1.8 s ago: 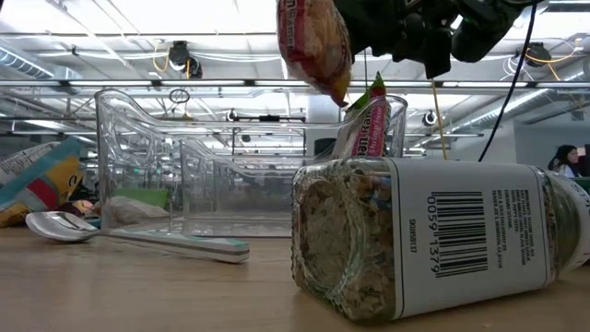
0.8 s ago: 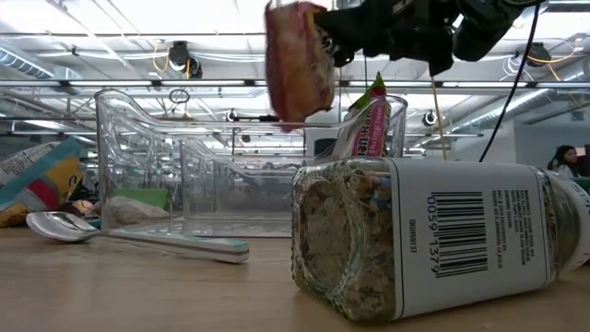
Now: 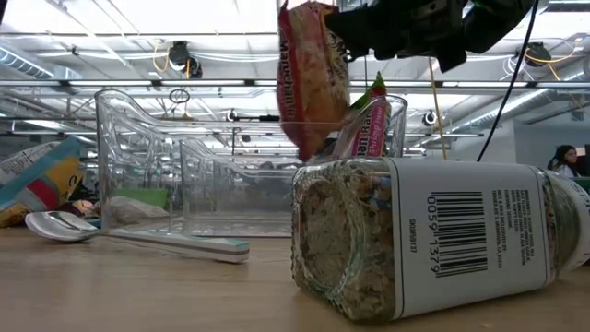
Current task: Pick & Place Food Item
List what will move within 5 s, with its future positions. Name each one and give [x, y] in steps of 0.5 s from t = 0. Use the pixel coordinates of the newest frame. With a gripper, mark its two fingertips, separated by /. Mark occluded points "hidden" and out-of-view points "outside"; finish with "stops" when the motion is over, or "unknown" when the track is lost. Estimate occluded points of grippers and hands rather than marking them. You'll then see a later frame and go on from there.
red ramen packet: [313, 76] [318, 67] [309, 69] [300, 70] [291, 65] [282, 61] [294, 86] [307, 112] [319, 137] [318, 142] [313, 156]
robot's left gripper: outside [289, 13]/outside [293, 14]/outside [283, 48]/[300, 31] [297, 35]/[297, 35] [280, 24]/[280, 24] [273, 34]/[273, 34] [328, 74]/[328, 74] [330, 94]/[330, 94] [327, 98]/[332, 96] [319, 105]/[340, 94]
robot's right gripper: [327, 18]/[327, 18] [329, 11]/[329, 11] [320, 20]/[320, 20] [319, 17]/[319, 17] [319, 15]/[318, 15] outside/[337, 8] outside/[410, 3] outside/[482, 13] outside/[502, 2] outside/[501, 2] outside

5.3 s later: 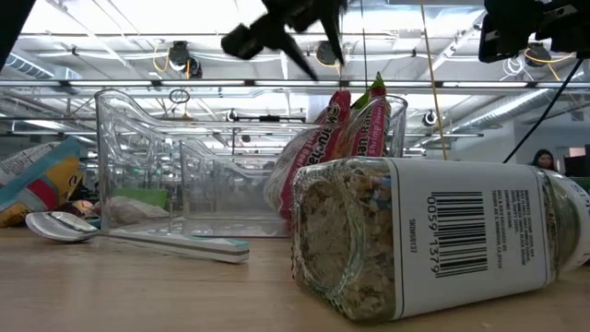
robot's left gripper: [319, 76]/[342, 60] outside [220, 9]/[235, 4] [319, 11]/[324, 0] [331, 49]/[329, 39] [322, 34]/[319, 23] [318, 28]/[315, 13] [319, 29]/[318, 14] [320, 34]/[318, 21] stops
robot's right gripper: outside outside/[476, 9] [457, 23]/[438, 41] [436, 41]/[425, 59] [437, 71]/[426, 82] [421, 89]/[414, 100] [500, 90]/[489, 107] outside/[578, 191] outside outside outside

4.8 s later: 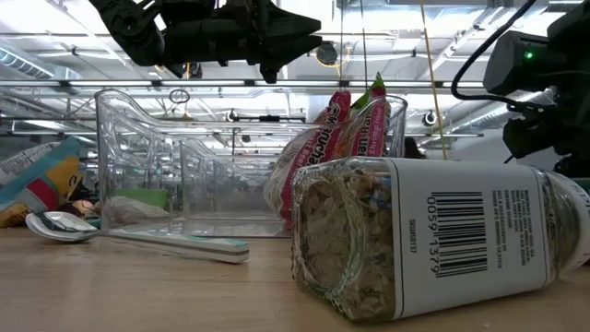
teal-handled spoon: hidden hidden hidden hidden [391, 28] [343, 22] [301, 38] [285, 40] [284, 33] [284, 27] [283, 20]
robot's left gripper: [320, 38]/[318, 24] [320, 38]/[318, 24] [320, 38]/[318, 24] [320, 41]/[319, 26] [336, 40]/[338, 25] [327, 29]/[332, 22] [289, 9]/[298, 9] [257, 18]/[267, 22] [261, 22]/[269, 26] [270, 10]/[279, 14] [270, 18]/[279, 22]
robot's right gripper: outside outside [588, 176]/[588, 176] [496, 75]/[496, 75] [412, 27]/[412, 27] outside [332, 18]/[332, 18] [319, 9]/[319, 9] [326, 3]/[326, 3] [327, 9]/[327, 9] outside

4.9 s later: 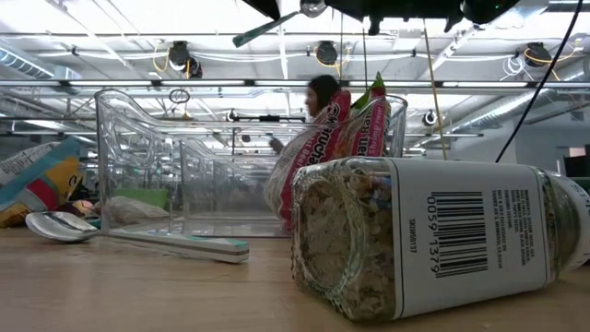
teal-handled spoon: [282, 20] [286, 21] [286, 19] [285, 16] [282, 17] [278, 23] [270, 49] [263, 90] [269, 119] [276, 136] [279, 144]
robot's left gripper: [270, 17]/[279, 21] [273, 23]/[281, 25] [278, 20]/[286, 21] [281, 19]/[290, 20] [282, 20]/[283, 21] [279, 26]/[280, 27] [262, 56]/[263, 57] [252, 93]/[252, 94] [264, 129]/[264, 129] [281, 137]/[281, 138] [275, 143]/[275, 143]
robot's right gripper: outside outside outside outside outside outside outside/[349, 1] [348, 26]/[351, 36] [373, 73]/[372, 82] [388, 77]/[386, 87] [388, 83]/[386, 92]

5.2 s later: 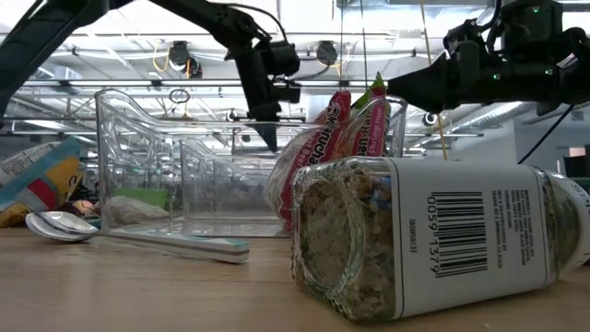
teal-handled spoon: [279, 150] [281, 174] hidden hidden hidden hidden hidden hidden hidden hidden hidden
robot's left gripper: [274, 151]/[274, 152] [275, 172]/[275, 172] [272, 187]/[272, 188] [272, 194]/[272, 194] [277, 194]/[277, 194] [277, 204]/[277, 204] [277, 204]/[277, 204] [275, 175]/[276, 178] [267, 103]/[266, 102] outside [191, 36]/[188, 23]

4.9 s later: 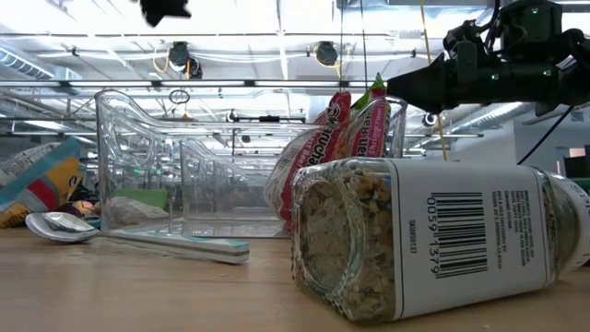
robot's left gripper: [193, 19]/[189, 6] [192, 50]/[187, 35] [182, 20]/[174, 1] [190, 27]/[183, 14] [190, 35]/[189, 25] [200, 63]/[202, 56] [206, 78]/[207, 71] stops
robot's right gripper: [387, 82]/[386, 91] [387, 80]/[386, 91] [383, 94]/[383, 110] [376, 95]/[377, 109] [375, 106]/[376, 116] [376, 100]/[377, 108] [389, 123]/[387, 127] [435, 139]/[431, 144] [432, 148]/[428, 154] [432, 152]/[429, 159] [448, 171]/[445, 175]

